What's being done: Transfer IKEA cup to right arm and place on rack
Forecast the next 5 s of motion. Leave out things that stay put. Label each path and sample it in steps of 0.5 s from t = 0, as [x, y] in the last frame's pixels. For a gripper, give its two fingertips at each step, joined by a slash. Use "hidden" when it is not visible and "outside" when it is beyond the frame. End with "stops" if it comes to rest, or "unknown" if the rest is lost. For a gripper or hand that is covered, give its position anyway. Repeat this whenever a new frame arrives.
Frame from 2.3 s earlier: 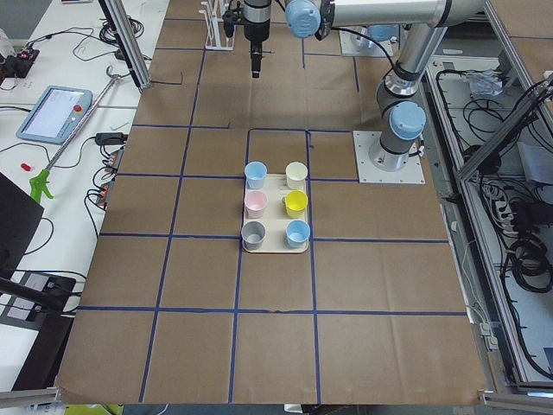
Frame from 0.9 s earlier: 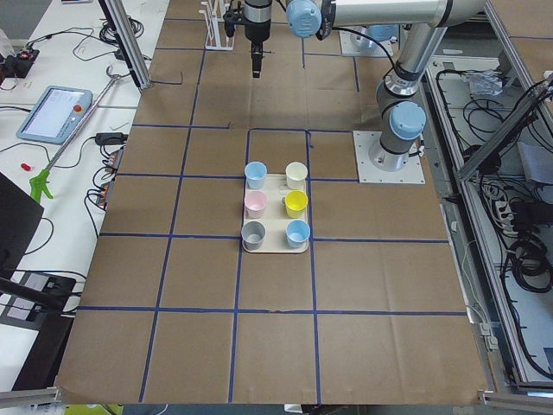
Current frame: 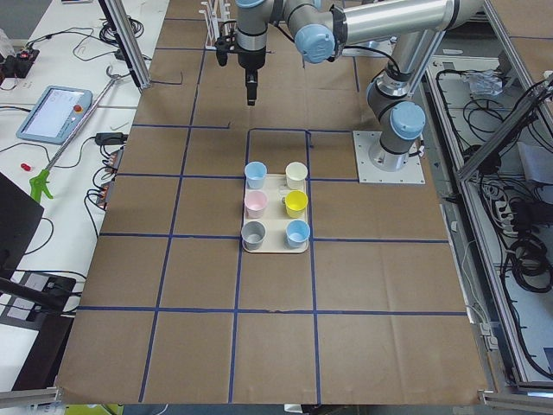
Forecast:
light blue cup: [256, 175] [256, 175] [256, 175] [256, 175] [256, 175] [256, 175] [255, 174] [251, 172] [247, 168] [235, 146] [221, 118]
robot's left gripper: [251, 106]/[251, 86] [250, 122]/[251, 102] [254, 152]/[257, 133] [255, 168]/[258, 148] [257, 173]/[259, 153] [258, 174]/[259, 154] [258, 175]/[259, 163] [254, 168]/[254, 168] [248, 159]/[248, 159] [238, 135]/[239, 135] [222, 112]/[222, 111]
robot's right gripper: outside outside outside outside [251, 3]/[257, 1] outside/[253, 5] outside/[256, 7] [246, 0]/[256, 19] [237, 7]/[246, 26] [228, 7]/[237, 26] [232, 5]/[241, 25]

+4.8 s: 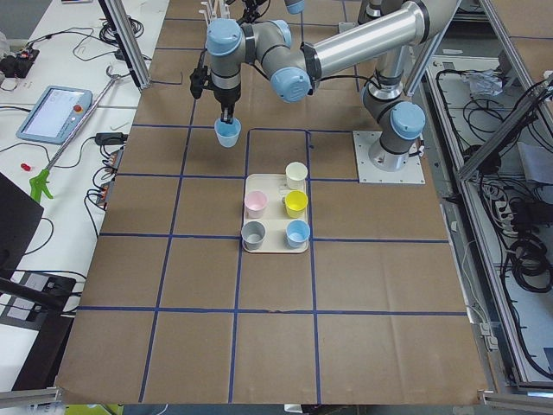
light blue cup: [227, 132] [211, 93] [196, 54] [214, 46] [233, 37] [243, 32] stops
robot's left gripper: [230, 123]/[230, 122] [209, 84]/[209, 84] [203, 49]/[203, 48] [219, 37]/[220, 37] [243, 34]/[244, 34] [255, 28]/[256, 28] stops
robot's right gripper: [230, 7]/[238, 26] outside/[244, 19] outside/[245, 15] outside/[244, 14] outside/[245, 16] [238, 5]/[249, 26] [241, 13]/[253, 32] [244, 17]/[255, 35] [243, 17]/[255, 36] [241, 20]/[254, 39] [239, 22]/[252, 41]

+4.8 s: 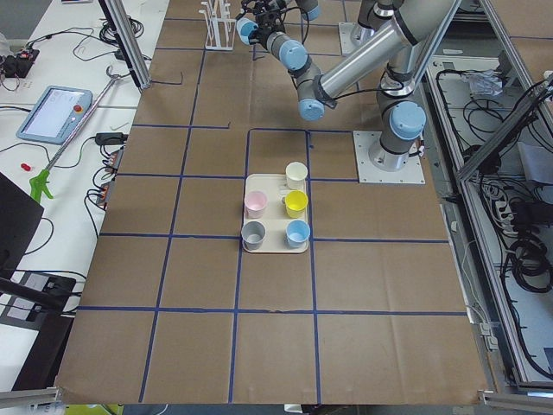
light blue cup: [247, 30] [247, 30] [247, 30] [247, 30] [246, 29] [235, 20] [224, 12] [213, 8] [204, 3] [200, 3] [201, 8]
robot's left gripper: [256, 28]/[257, 28] [256, 28]/[257, 28] [256, 28]/[256, 28] [250, 29]/[259, 26] [242, 34]/[263, 25] [230, 53]/[248, 41] [211, 86]/[222, 68] [212, 93]/[217, 75] [248, 79]/[246, 60] [270, 84]/[266, 66] [288, 120]/[284, 100]
robot's right gripper: [240, 23]/[252, 41] [239, 23]/[251, 41] [239, 26]/[249, 40] [240, 27]/[249, 41] [238, 26]/[248, 40] [228, 14]/[237, 28] [217, 5]/[222, 14] [205, 1]/[208, 3] outside outside [194, 2]/outside

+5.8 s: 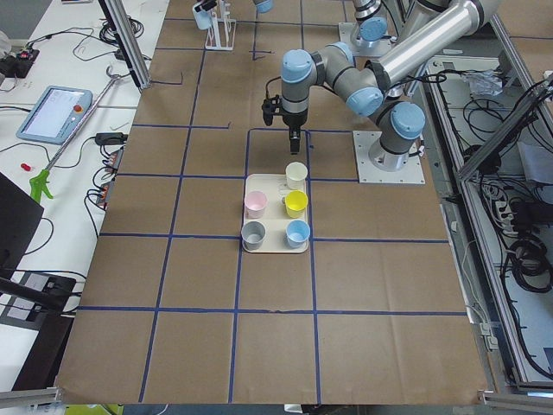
cream cup: [296, 176] [296, 176] [296, 176] [296, 176] [296, 176] [296, 177] [280, 163] [258, 142] [217, 106] [217, 79] [218, 51]
robot's left gripper: [294, 154]/[294, 134] [291, 167]/[291, 147] [294, 175]/[295, 156] [298, 177]/[298, 157] [299, 174]/[299, 162] [297, 168]/[297, 168] [288, 157]/[288, 156] [259, 134]/[259, 133] [219, 95]/[219, 95] [202, 55]/[202, 54] [216, 40]/[216, 40]
robot's right gripper: [197, 10]/[198, 0] [197, 7]/outside outside outside outside outside outside/[241, 1] outside/[244, 13] outside/[246, 17] outside/[248, 21] [239, 2]/[249, 23]

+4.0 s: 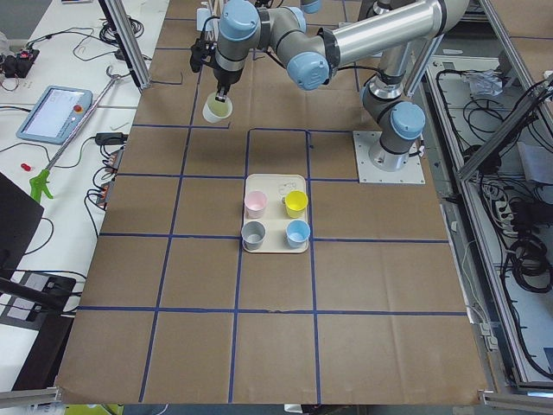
cream cup: [217, 108] [217, 81] [218, 53] [222, 36] [230, 33] [239, 29] stops
robot's left gripper: [221, 98]/[221, 97] [202, 57]/[202, 56] [215, 41]/[215, 40] [241, 31]/[242, 31] [251, 27]/[252, 26] stops
robot's right gripper: outside/[246, 17] outside/[248, 21] [239, 2]/[248, 23] [239, 4]/[249, 25] [237, 5]/[248, 27] [237, 8]/[248, 29] [233, 11]/[246, 31] [233, 16]/[246, 35] [233, 18]/[245, 36] [233, 20]/[244, 36] [235, 22]/[244, 36]

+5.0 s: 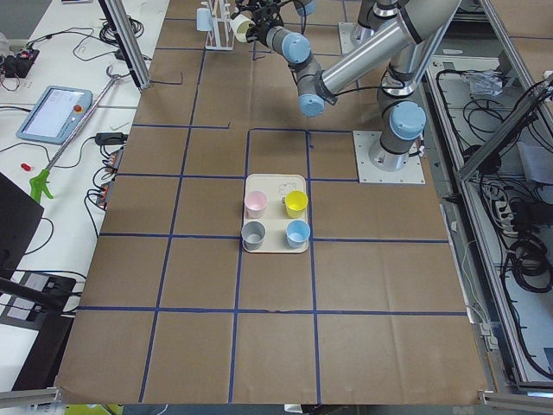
robot's left gripper: [251, 26]/[253, 25] [246, 30]/[259, 22] [242, 31]/[262, 19] [228, 50]/[246, 35] [215, 84]/[225, 65] [213, 103]/[217, 83] [232, 84]/[233, 66] [253, 71]/[254, 53] [257, 79]/[258, 61] stops
robot's right gripper: [235, 22]/[244, 36] [235, 22]/[244, 36] [234, 21]/[244, 36] [227, 16]/[236, 30] [216, 3]/[222, 14] outside outside outside outside outside outside

